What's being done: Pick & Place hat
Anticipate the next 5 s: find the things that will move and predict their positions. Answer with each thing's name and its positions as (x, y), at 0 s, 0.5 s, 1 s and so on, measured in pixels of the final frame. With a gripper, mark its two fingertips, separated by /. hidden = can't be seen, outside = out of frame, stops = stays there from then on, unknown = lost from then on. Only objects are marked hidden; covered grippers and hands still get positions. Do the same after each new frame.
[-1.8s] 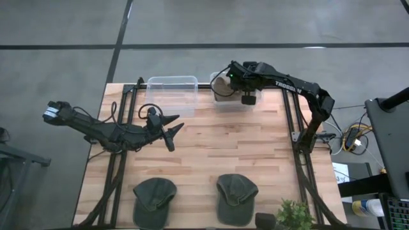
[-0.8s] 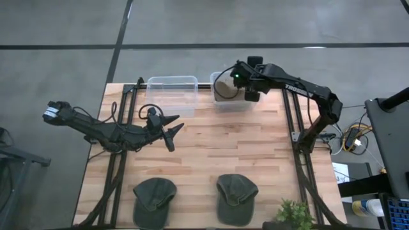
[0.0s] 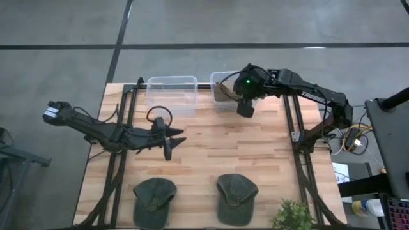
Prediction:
dark green cap: (236, 199) (236, 199) (236, 199) (236, 199) (236, 199) (236, 199) (236, 199) (236, 199) (236, 194) (227, 165) (207, 124)
robot's left gripper: (183, 131)/(186, 138) (191, 155)/(194, 159) (200, 179)/(202, 183) (210, 196)/(213, 200) (215, 199)/(218, 203) (215, 197)/(219, 201) (216, 197)/(220, 201) (217, 197)/(219, 199) (219, 196)/(219, 196) (210, 167)/(210, 168) (188, 131)/(188, 131)
robot's right gripper: (235, 101)/(238, 91) (233, 109)/(235, 100) (233, 110)/(235, 101) (233, 110)/(235, 101) (233, 110)/(235, 101) (233, 110)/(235, 101) (233, 110)/(235, 101) (233, 110)/(235, 100) (233, 110)/(235, 100) (232, 106)/(234, 97) (232, 93)/(235, 83)

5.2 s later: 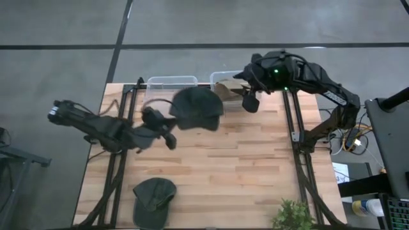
dark green cap: (197, 109) (176, 81) (160, 69) (164, 73) (164, 74) (164, 76) (172, 73) (176, 74) (174, 79) (173, 85) (171, 89)
robot's left gripper: (179, 119)/(179, 119) (163, 97)/(164, 97) (149, 84)/(149, 85) (151, 87)/(151, 87) (153, 88)/(153, 88) (154, 89)/(155, 90) (151, 90)/(154, 93) (158, 106)/(161, 109) (167, 123)/(169, 126) (163, 122)/(166, 125) (163, 121)/(165, 125)
robot's right gripper: (231, 90)/(233, 79) (213, 94)/(215, 82) (205, 95)/(207, 82) (196, 91)/(198, 78) (192, 88)/(193, 81) (194, 83)/(194, 83) (201, 71)/(201, 71) (205, 70)/(205, 70) (195, 76)/(195, 76) (193, 78)/(193, 78) (190, 85)/(190, 84)

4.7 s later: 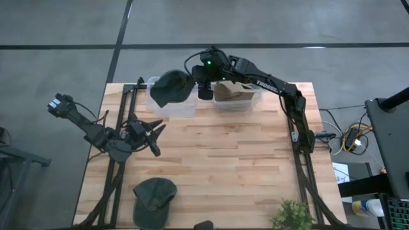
dark green cap: (172, 88) (171, 90) (169, 92) (169, 94) (168, 88) (170, 79) (173, 90) (181, 95) (183, 91) (197, 104) (199, 113)
robot's left gripper: (162, 121)/(165, 124) (163, 121)/(165, 125) (162, 121)/(165, 124) (162, 120)/(165, 124) (162, 120)/(165, 123) (160, 119)/(163, 121) (164, 120)/(167, 123) (172, 135)/(174, 140) (179, 133)/(180, 137) (186, 136)/(187, 138) (191, 141)/(191, 143)
robot's right gripper: (193, 78)/(193, 78) (187, 84)/(187, 84) (189, 87)/(189, 86) (188, 86)/(188, 85) (187, 83)/(187, 82) (200, 74)/(200, 73) (199, 86)/(199, 86) (204, 92)/(204, 91) (205, 91)/(205, 90) (217, 101)/(217, 101) (218, 113)/(218, 112)

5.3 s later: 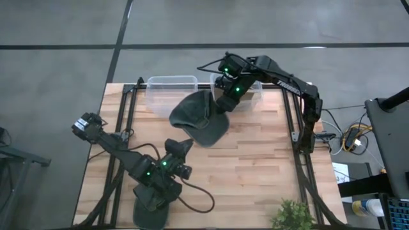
dark green cap: (200, 118) (201, 123) (200, 123) (187, 115) (172, 94) (167, 82) (168, 84) (168, 86) stops
robot's left gripper: (192, 140)/(192, 142) (195, 138)/(195, 140) (195, 138)/(195, 138) (184, 133)/(184, 133) (172, 109)/(172, 109) (174, 94)/(174, 94) (174, 97)/(174, 97) (173, 97)/(173, 97) (175, 99)/(175, 100) (173, 94)/(173, 99) (172, 92)/(173, 97)
robot's right gripper: (219, 114)/(219, 114) (218, 118)/(218, 118) (217, 117)/(217, 115) (221, 105)/(223, 98) (226, 103)/(226, 96) (226, 104)/(226, 96) stops

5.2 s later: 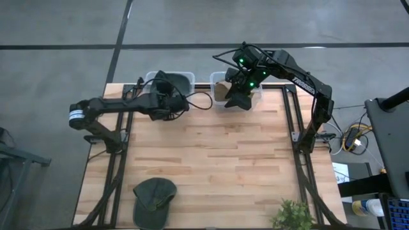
dark green cap: (153, 202) (153, 202) (153, 202) (153, 202) (153, 202) (153, 202) (154, 202) (154, 202) (156, 202) (160, 202) (166, 200)
robot's left gripper: (169, 91)/(169, 97) (173, 95)/(175, 101) (174, 123)/(176, 129) (168, 152)/(172, 157) (151, 176)/(156, 180) (140, 196)/(145, 198) (134, 208)/(139, 211) (127, 212)/(133, 215) (131, 209)/(136, 211) (139, 211)/(144, 213) (145, 209)/(146, 210)
robot's right gripper: (225, 107)/(225, 99) (225, 107)/(225, 99) (226, 111)/(226, 104) (227, 116)/(227, 108) (227, 117)/(226, 110) (228, 119)/(227, 112) (229, 119)/(228, 112) (229, 119)/(227, 112) (227, 117)/(224, 109) (246, 113)/(243, 106) (259, 110)/(259, 110)

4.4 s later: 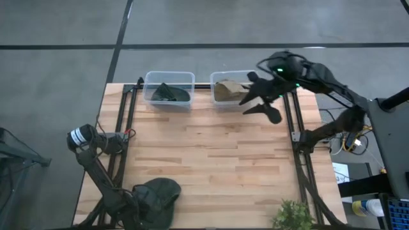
dark green cap: (158, 203) (165, 200) (173, 195) (185, 176) (195, 149) (187, 114) (178, 100) (168, 86) (166, 82) (174, 92) (176, 95)
robot's left gripper: (138, 211)/(144, 213) (143, 210)/(145, 211) (155, 201)/(156, 201) (168, 185)/(169, 185) (181, 162)/(181, 162) (179, 130)/(179, 131) (166, 101)/(166, 101) (156, 92)/(156, 92) (165, 95)/(165, 94) (162, 90)/(164, 88) (161, 94)/(161, 94)
robot's right gripper: (242, 114)/(238, 106) (258, 111)/(258, 111) (258, 112)/(258, 112) (254, 118)/(254, 118) (256, 118)/(256, 118) (258, 123)/(258, 123) (255, 126)/(255, 126) stops

